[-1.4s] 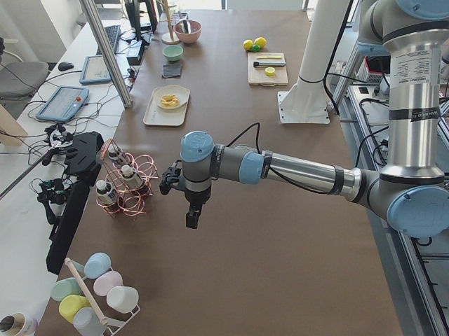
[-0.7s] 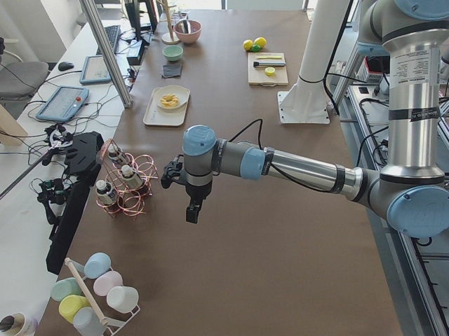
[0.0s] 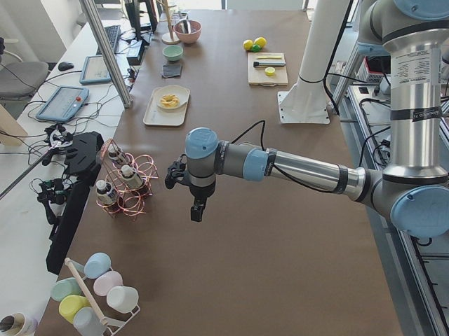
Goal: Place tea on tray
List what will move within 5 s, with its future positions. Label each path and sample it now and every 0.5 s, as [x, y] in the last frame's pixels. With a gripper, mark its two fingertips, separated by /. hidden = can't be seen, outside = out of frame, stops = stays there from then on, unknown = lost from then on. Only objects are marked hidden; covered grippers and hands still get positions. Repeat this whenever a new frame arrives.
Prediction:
robot's left gripper: [199, 220]/[207, 198] [206, 220]/[213, 198] [205, 219]/[213, 196] [203, 217]/[211, 195] [181, 204]/[190, 182] [149, 189]/[160, 170] [137, 173]/[147, 156] [126, 173]/[137, 157] [122, 175]/[131, 159] [125, 177]/[132, 163] [125, 178]/[131, 165]

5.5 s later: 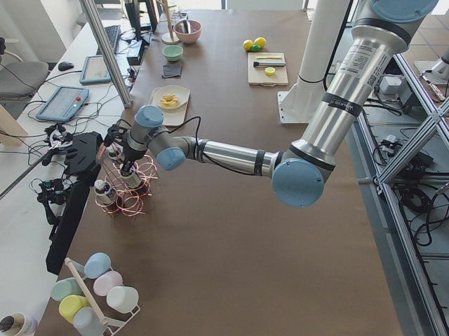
tea bottle with white cap: [134, 181] [128, 172] [135, 156] [149, 139] [166, 122] [189, 101] [202, 92] [208, 92] [210, 94] stops
robot's left gripper: [124, 173]/[127, 167] [113, 163]/[116, 156] [112, 150]/[114, 143] [127, 134]/[129, 128] [153, 104]/[156, 99] [182, 83]/[184, 79] [202, 77]/[204, 73] [204, 79]/[206, 75] [206, 82]/[208, 78] [205, 85]/[209, 77] [203, 89]/[209, 79]

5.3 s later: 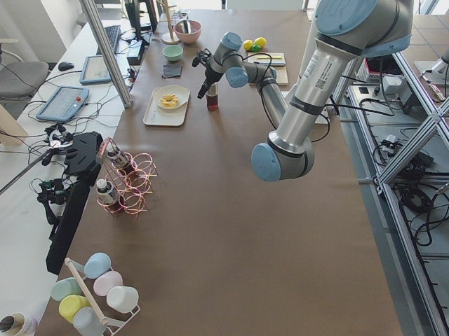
tea bottle with white cap: [212, 94] [212, 94] [212, 94] [212, 94] [212, 94] [212, 94] [209, 93] [200, 90] [192, 88] [180, 88] [166, 93]
robot's left gripper: [198, 100]/[206, 89] [184, 127]/[194, 115] [172, 159]/[185, 145] [169, 170]/[183, 155] [169, 172]/[183, 157] [169, 172]/[182, 157] [168, 171]/[182, 156] [166, 171]/[179, 156] [165, 172]/[178, 157] [165, 188]/[176, 170] [173, 209]/[183, 188]
robot's right gripper: [222, 5]/[220, 1] [218, 25]/[219, 22] [220, 49]/[223, 46] [220, 66]/[222, 59] [213, 76]/[211, 68] [207, 81]/[206, 73] [208, 81]/[207, 74] [208, 81]/[208, 77] [199, 75]/[199, 72] [172, 75]/[173, 72] [158, 80]/[159, 76]

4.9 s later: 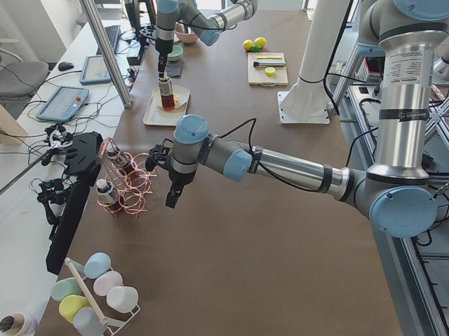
tea bottle with white cap: [166, 92] [165, 96] [164, 100] [163, 104] stops
robot's left gripper: [171, 206]/[181, 185] [177, 212]/[186, 190] [177, 212]/[186, 190] [179, 215]/[187, 192] [181, 215]/[189, 192] [189, 208]/[196, 184] [197, 203]/[203, 179] [200, 199]/[206, 176] [198, 191]/[205, 169] [202, 199]/[208, 178] [205, 217]/[210, 193]
robot's right gripper: [160, 78]/[161, 74] [156, 84]/[157, 80] [155, 87]/[157, 84] [157, 91]/[159, 87] [156, 91]/[159, 83] [159, 82]/[162, 73] [185, 60]/[185, 51] [203, 32]/[201, 24] [217, 13]/[214, 6] [222, 4]/outside [220, 2]/outside

